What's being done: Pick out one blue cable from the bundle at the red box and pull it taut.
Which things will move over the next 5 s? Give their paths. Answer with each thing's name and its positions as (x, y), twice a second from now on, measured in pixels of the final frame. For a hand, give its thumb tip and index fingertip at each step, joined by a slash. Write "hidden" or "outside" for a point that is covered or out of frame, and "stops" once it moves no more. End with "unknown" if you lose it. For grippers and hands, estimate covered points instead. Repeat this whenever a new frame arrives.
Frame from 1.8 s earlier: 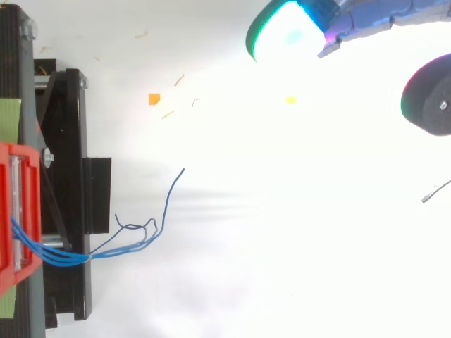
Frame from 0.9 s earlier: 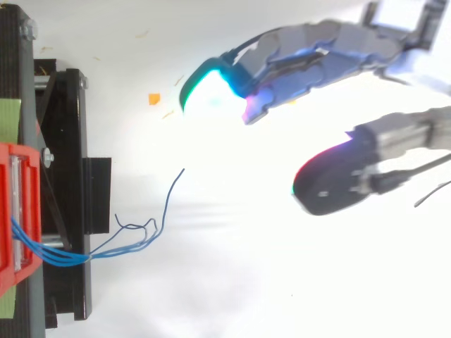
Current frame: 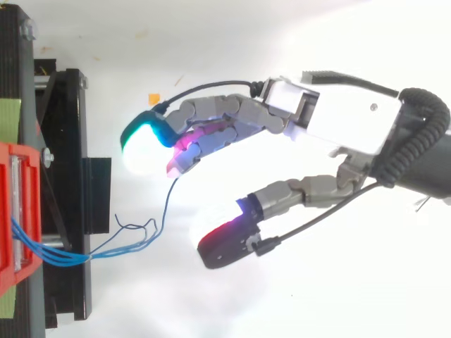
blue cable bundle: (99, 254) (99, 254) (99, 254) (99, 254) (99, 254) (99, 254) (100, 254) (99, 265) (99, 274) (102, 276) (106, 274)
robot hand: (195, 242)/(141, 168) (157, 261)/(102, 185) (124, 264)/(73, 196) (113, 275)/(65, 217) (116, 295)/(68, 246) (114, 306)/(75, 265) (107, 301)/(79, 275) (100, 299)/(73, 285) (94, 297)/(69, 294) (96, 303)/(73, 297) (98, 305)/(81, 297)

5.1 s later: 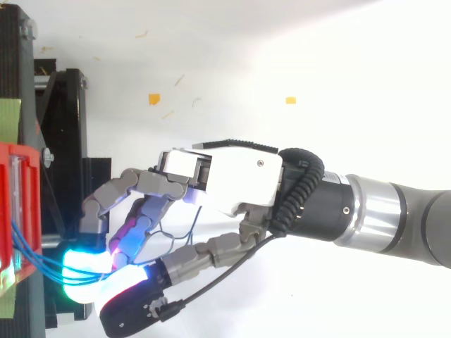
blue cable bundle: (107, 274) (108, 267) (109, 258) (112, 251) (113, 247) (114, 246) (116, 244) stops
robot hand: (98, 305)/(82, 296) (101, 298)/(87, 287) (104, 283)/(94, 277) (108, 270)/(102, 270) (113, 278)/(104, 266) (111, 271)/(104, 265) (109, 264)/(104, 265) (110, 266)/(109, 260) (113, 275)/(110, 259) (111, 271)/(107, 259) (108, 264)/(103, 259)

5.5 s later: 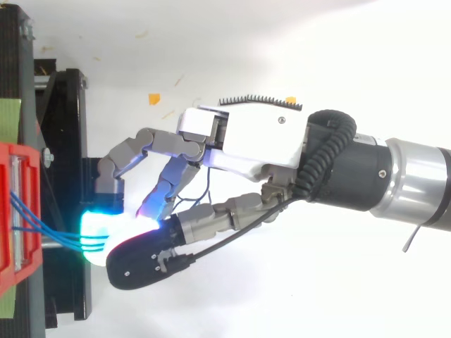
robot hand: (106, 256)/(99, 258) (110, 264)/(111, 256) (116, 275)/(112, 257) (117, 279)/(106, 257) (109, 262)/(104, 258) (106, 259)/(104, 258) (110, 268)/(103, 258) (110, 268)/(106, 257) (112, 272)/(109, 257) (118, 281)/(110, 258) (125, 290)/(111, 258)

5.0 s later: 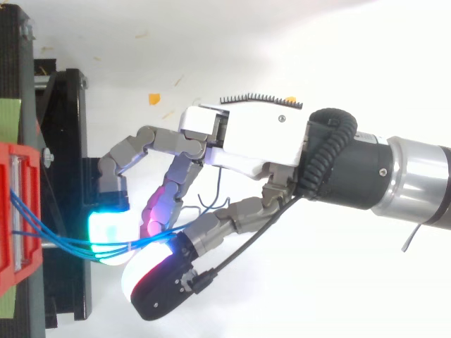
blue cable bundle: (118, 249) (116, 247) (120, 251) (121, 258) (120, 256) (119, 247) (118, 245) (118, 246) (119, 247) (120, 252) (122, 263)
robot hand: (125, 290)/(111, 258) (111, 265)/(109, 256) (112, 270)/(109, 256) (125, 285)/(112, 258) (133, 295)/(112, 259) (121, 282)/(109, 258) (119, 278)/(109, 258) (119, 277)/(109, 258) (113, 268)/(109, 258) (112, 267)/(110, 259) (118, 281)/(112, 262)

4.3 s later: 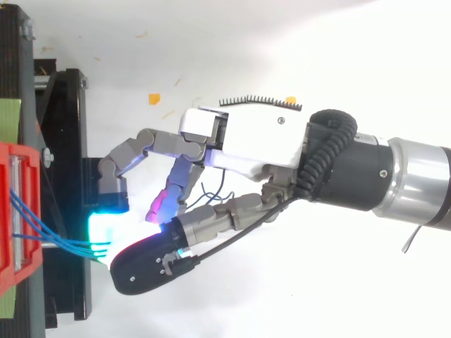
blue cable bundle: (119, 248) (121, 259) (121, 264) (118, 255) (118, 250) stops
robot hand: (110, 262)/(109, 258) (116, 276)/(111, 261) (120, 285)/(110, 263) (116, 277)/(107, 262) (114, 272)/(107, 261) (116, 277)/(108, 261) (115, 276)/(109, 261) (111, 271)/(109, 260) (112, 274)/(110, 261) (117, 282)/(110, 261) (122, 284)/(108, 262)

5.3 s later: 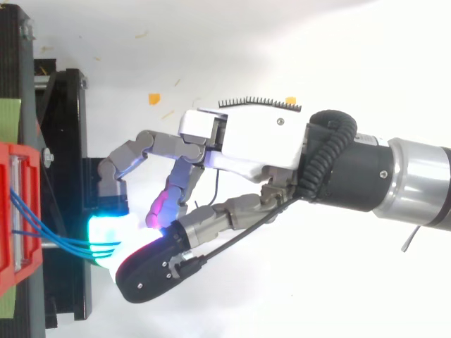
blue cable bundle: (117, 249) (119, 249) (118, 249) (119, 248) (120, 257) (121, 259) (121, 261) (122, 264) stops
robot hand: (113, 272)/(110, 261) (113, 270)/(111, 261) (110, 261)/(108, 263) (108, 261)/(107, 261) (111, 274)/(111, 262) (114, 279)/(111, 262) (120, 285)/(111, 263) (131, 297)/(112, 266) (120, 289)/(105, 266) (119, 287)/(107, 266) (117, 285)/(109, 266)

